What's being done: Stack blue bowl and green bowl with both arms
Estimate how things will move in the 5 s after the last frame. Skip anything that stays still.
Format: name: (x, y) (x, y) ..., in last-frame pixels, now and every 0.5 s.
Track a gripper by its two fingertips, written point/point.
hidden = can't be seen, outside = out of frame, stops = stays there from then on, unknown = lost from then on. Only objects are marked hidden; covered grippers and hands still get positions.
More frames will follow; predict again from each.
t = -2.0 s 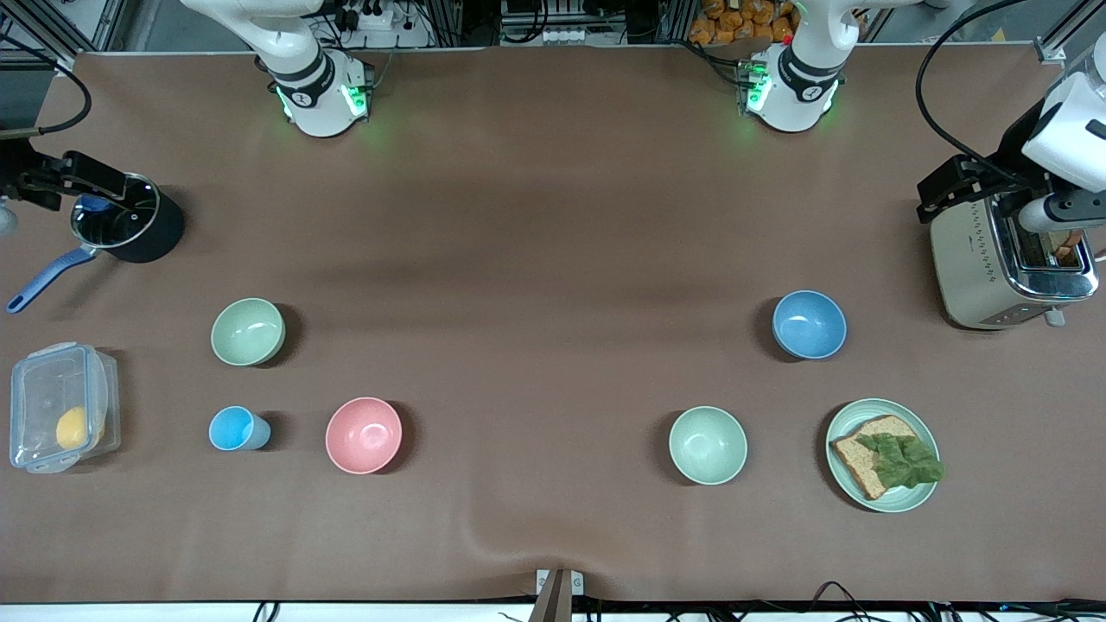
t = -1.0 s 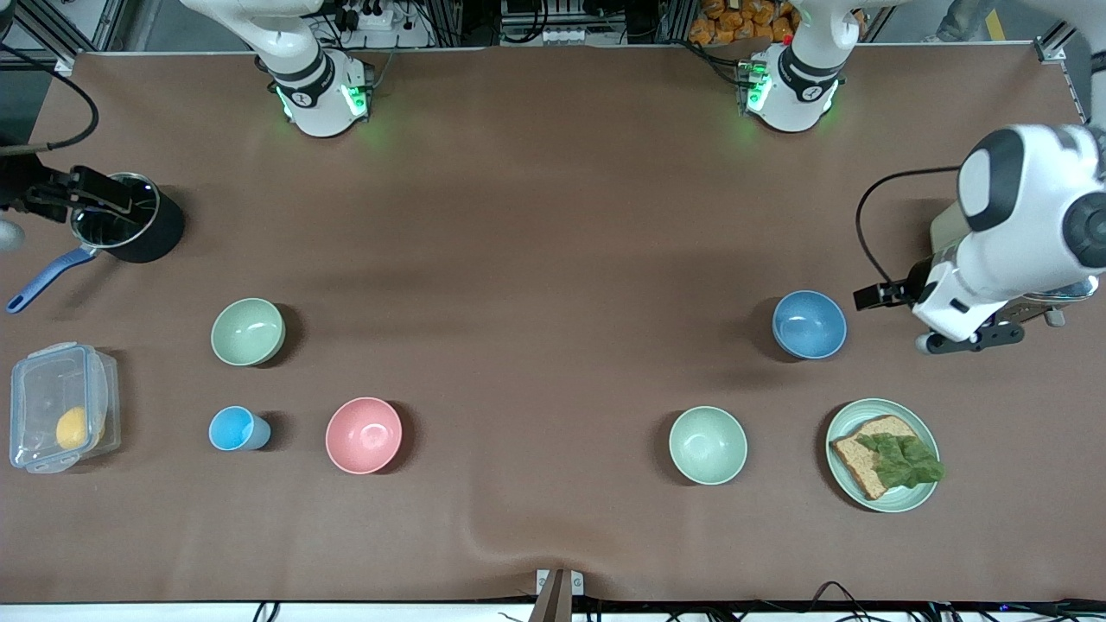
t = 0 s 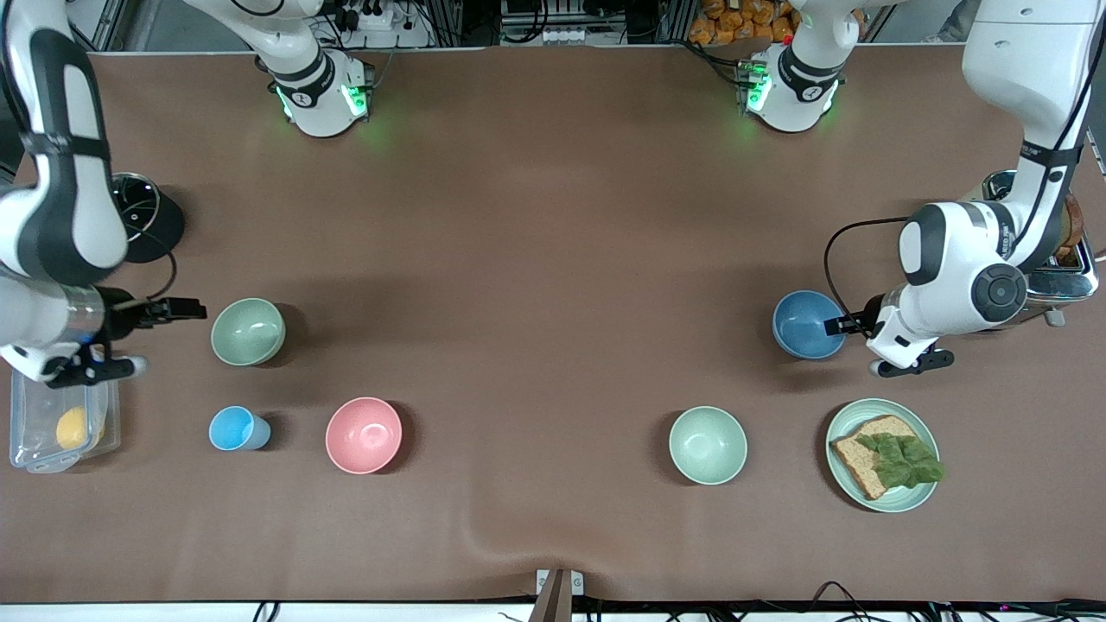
green bowl: (247, 332) (247, 332) (247, 332) (247, 331) (255, 320) (261, 311) (283, 303) (334, 299) (371, 290) (462, 285) (552, 280)
robot's left gripper: (830, 330)/(863, 324) (829, 331)/(852, 326) (839, 329)/(841, 329) (841, 331)/(843, 331) (851, 336)/(853, 335) (857, 330)/(860, 330) (865, 328)/(868, 328) (861, 327)/(864, 327) (856, 327)/(859, 326) stops
robot's right gripper: (150, 321)/(200, 312) (161, 356)/(205, 333) (200, 357)/(238, 336) (210, 349)/(244, 328) (230, 337)/(239, 331) (232, 329)/(233, 327) (269, 328)/(271, 327) (311, 322)/(313, 321) (344, 311)/(346, 309) (422, 302)/(424, 301) (524, 291)/(527, 290)

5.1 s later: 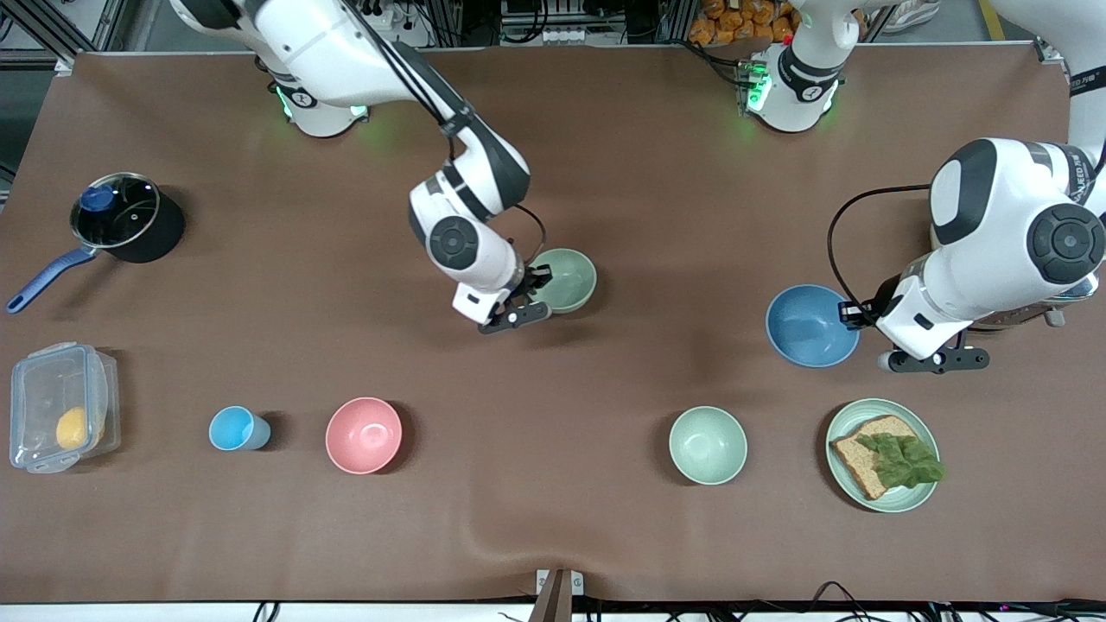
blue bowl: (812, 325) (774, 316) (735, 307) (694, 297) (648, 286) (601, 276) (571, 270) (562, 270) (565, 278) (565, 285) (566, 291)
robot's left gripper: (850, 325)/(853, 325) (842, 324)/(845, 324) (790, 313)/(793, 313) (717, 296)/(719, 296) (639, 274)/(642, 274) (609, 265)/(611, 264) (604, 263)/(606, 262) (594, 262)/(596, 261) (598, 271)/(600, 270) (597, 277)/(599, 277) (599, 283)/(601, 283)
robot's right gripper: (528, 291)/(531, 290) (529, 300)/(538, 298) (486, 310)/(527, 302) (446, 320)/(489, 325) (482, 324)/(517, 349) (504, 322)/(535, 350) stops

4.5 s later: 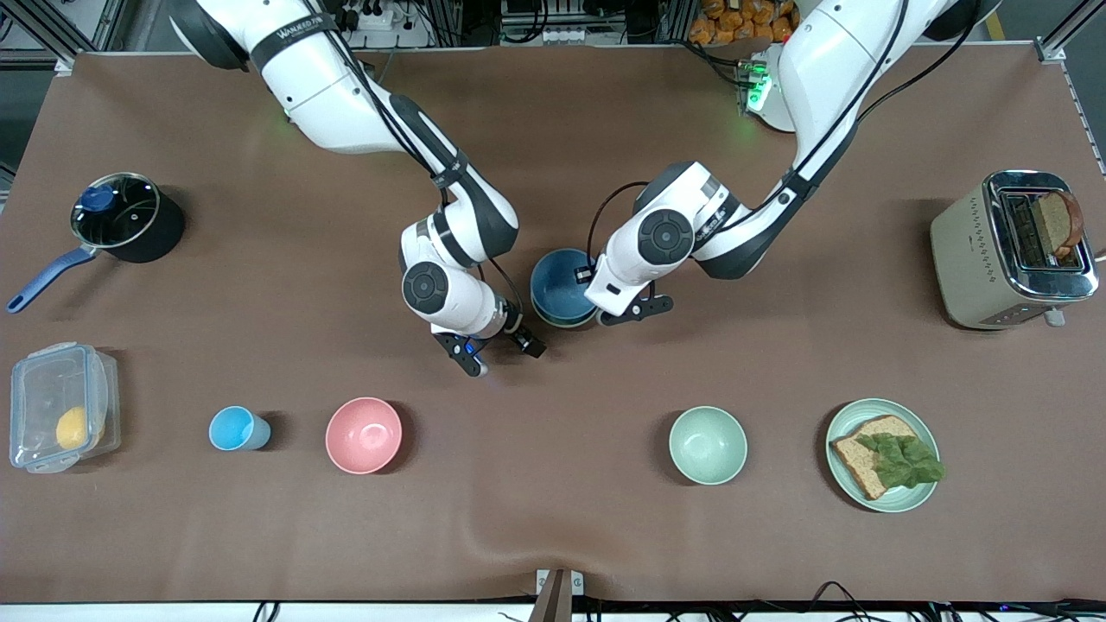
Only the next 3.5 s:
robot's left gripper: (597, 277)/(599, 277) (599, 283)/(601, 283) (593, 288)/(601, 286) (589, 306)/(629, 294) (748, 303)/(804, 286) (886, 262)/(954, 247) (914, 252)/(986, 238) (917, 248)/(991, 236)
robot's right gripper: (509, 317)/(538, 346) (510, 316)/(539, 345) (512, 315)/(540, 344) (511, 316)/(540, 345) (461, 322)/(498, 343) (329, 315)/(379, 323) (197, 262)/(260, 255) (120, 242)/(190, 235)

